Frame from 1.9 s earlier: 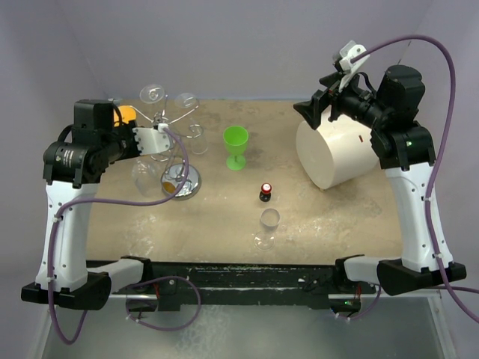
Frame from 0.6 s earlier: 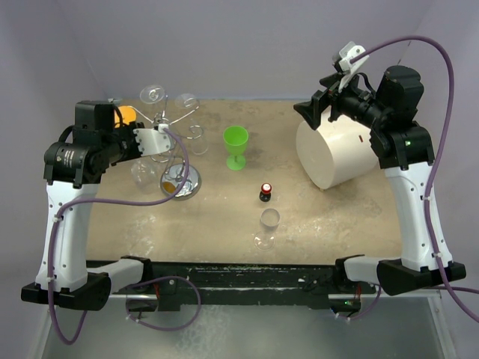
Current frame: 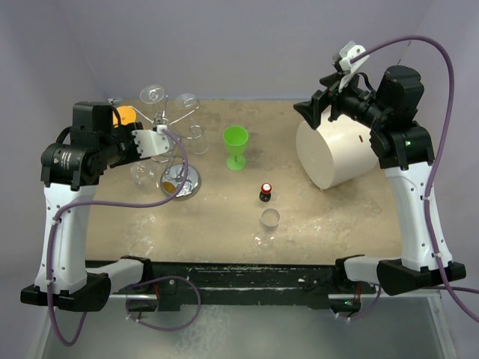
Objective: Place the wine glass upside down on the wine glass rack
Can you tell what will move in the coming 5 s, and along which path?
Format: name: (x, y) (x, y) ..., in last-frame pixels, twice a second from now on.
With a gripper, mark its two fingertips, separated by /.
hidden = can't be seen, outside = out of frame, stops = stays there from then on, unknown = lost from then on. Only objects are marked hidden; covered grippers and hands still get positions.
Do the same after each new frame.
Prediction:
clear champagne flute: (268, 227) (268, 227) (268, 227) (268, 227) (268, 227) (268, 227) (268, 227) (268, 228) (261, 213) (268, 146) (276, 96)
robot's left gripper: (125, 137)/(129, 150) (125, 135)/(131, 152) (125, 137)/(131, 158) (125, 132)/(134, 158) (118, 104)/(143, 136) (102, 76)/(136, 100) (100, 72)/(135, 94) (100, 72)/(135, 94) (100, 73)/(135, 93) (113, 60)/(148, 80) (152, 64)/(177, 78)
robot's right gripper: (295, 104)/(319, 80) (295, 104)/(319, 81) (294, 106)/(318, 82) (292, 112)/(313, 85) (277, 159)/(284, 127) (267, 211)/(264, 184) (265, 218)/(262, 201) (265, 214)/(265, 210) (258, 200)/(258, 199) (280, 133)/(280, 133) (307, 71)/(307, 70)

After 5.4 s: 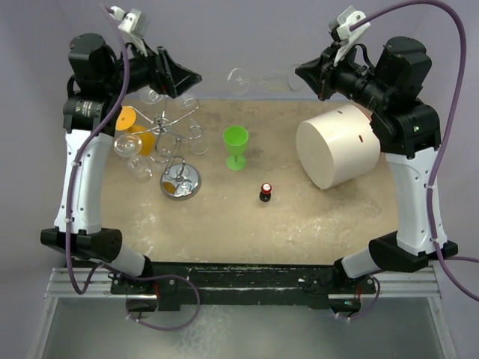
clear champagne flute: (269, 80) (264, 86) (263, 89) (263, 90) (261, 91) (251, 90) (240, 105) (231, 134) (206, 158) (192, 168) (183, 169)
robot's left gripper: (183, 66)/(200, 75) (211, 83)/(222, 88) (220, 92)/(224, 93) (224, 95)/(226, 96) (225, 96)/(225, 96) (217, 93)/(217, 93) (202, 85)/(202, 85) (194, 102)/(194, 102) (167, 129)/(167, 129) (165, 136)/(165, 136) (163, 133)/(163, 133)
robot's right gripper: (297, 68)/(297, 67) (292, 71)/(292, 71) (291, 73)/(291, 72) (291, 74)/(292, 73) (289, 77)/(290, 76) (292, 89)/(303, 73) (311, 94)/(338, 63) (330, 100)/(363, 76) (340, 116)/(372, 98) (342, 124)/(374, 106) (336, 119)/(365, 101)

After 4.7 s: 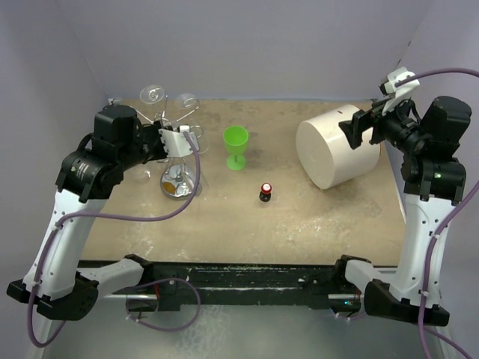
clear champagne flute: (187, 171) (181, 170) (175, 172) (171, 176) (168, 177) (168, 181) (170, 182) (173, 182) (175, 182) (170, 180) (170, 178)
robot's left gripper: (164, 134)/(164, 134) (161, 133)/(161, 133) (154, 136)/(154, 136) (149, 140)/(149, 140) (146, 140)/(146, 140) (149, 143)/(149, 143) (154, 144)/(154, 144) (160, 146)/(160, 146) (163, 147)/(163, 149) (164, 147)/(164, 152) (162, 147)/(163, 158)

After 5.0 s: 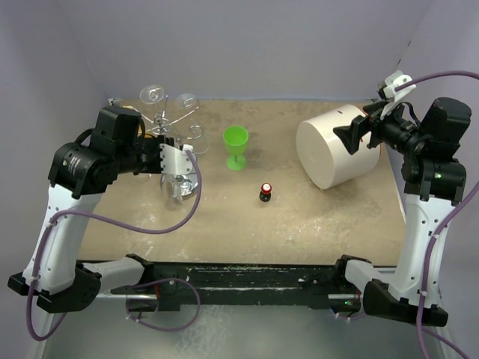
clear champagne flute: (169, 179) (172, 174) (170, 171) (169, 169) (170, 172) (170, 172) (169, 170) (169, 169) (170, 172) (169, 168) (171, 173)
green plastic goblet: (236, 146) (236, 146) (236, 146) (236, 146) (236, 146) (236, 146) (236, 146) (235, 148) (241, 133) (259, 96) (261, 82)
robot's left gripper: (162, 147)/(163, 158) (164, 145)/(165, 166) (170, 125)/(179, 165) (144, 79)/(174, 105) (105, 68)/(143, 84) (95, 66)/(135, 80) (94, 65)/(133, 80) (90, 64)/(131, 79) (97, 65)/(136, 82) (146, 65)/(176, 86) (198, 74)/(218, 88)
robot's right gripper: (335, 128)/(363, 108) (335, 124)/(363, 104) (338, 117)/(366, 97) (334, 99)/(360, 83) (278, 104)/(298, 87) (244, 120)/(261, 106) (237, 135)/(246, 127) (242, 136)/(243, 135) (250, 117)/(250, 117) (272, 82)/(273, 82) (277, 68)/(277, 68)

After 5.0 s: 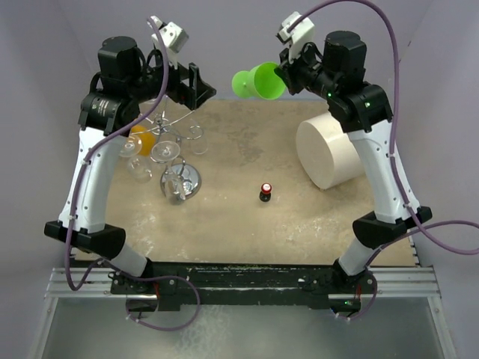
green plastic goblet: (260, 82) (262, 83) (260, 86) (259, 89) (257, 93) (250, 104) (240, 118) (230, 133) (214, 144) (208, 148) (203, 150)
robot's left gripper: (195, 74)/(216, 90) (215, 74)/(230, 82) (228, 89)/(234, 91) (231, 89)/(233, 90) (231, 90)/(231, 90) (212, 73)/(212, 73) (211, 76)/(211, 76) (213, 101)/(213, 101) (202, 111)/(202, 111) (196, 117)/(196, 117) (193, 119)/(193, 119)
robot's right gripper: (275, 69)/(276, 69) (280, 68)/(281, 68) (279, 71)/(279, 70) (278, 72)/(278, 72) (273, 81)/(283, 69) (282, 95)/(305, 64) (301, 98)/(326, 67) (309, 100)/(336, 71) (310, 102)/(336, 74) (313, 101)/(340, 73) (317, 102)/(343, 74)

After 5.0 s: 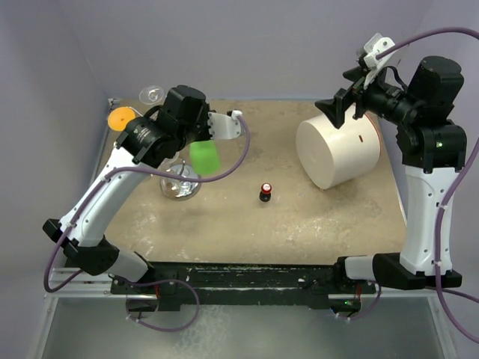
green plastic goblet: (204, 150) (198, 151) (198, 155) (198, 159) (199, 161) (199, 161) (201, 160) (204, 159) (201, 157) stops
robot's left gripper: (193, 119)/(193, 119) (188, 119)/(188, 119) (183, 123)/(183, 123) (186, 128)/(186, 128) (189, 130)/(189, 130) (190, 129)/(190, 129) (193, 126)/(193, 126) (196, 127)/(196, 127) (197, 126)/(197, 128) (199, 127)/(200, 131) (201, 126)/(203, 134)
robot's right gripper: (317, 102)/(343, 74) (321, 101)/(348, 74) (323, 101)/(350, 74) (323, 100)/(350, 74) (323, 101)/(350, 75) (324, 101)/(350, 76) stops

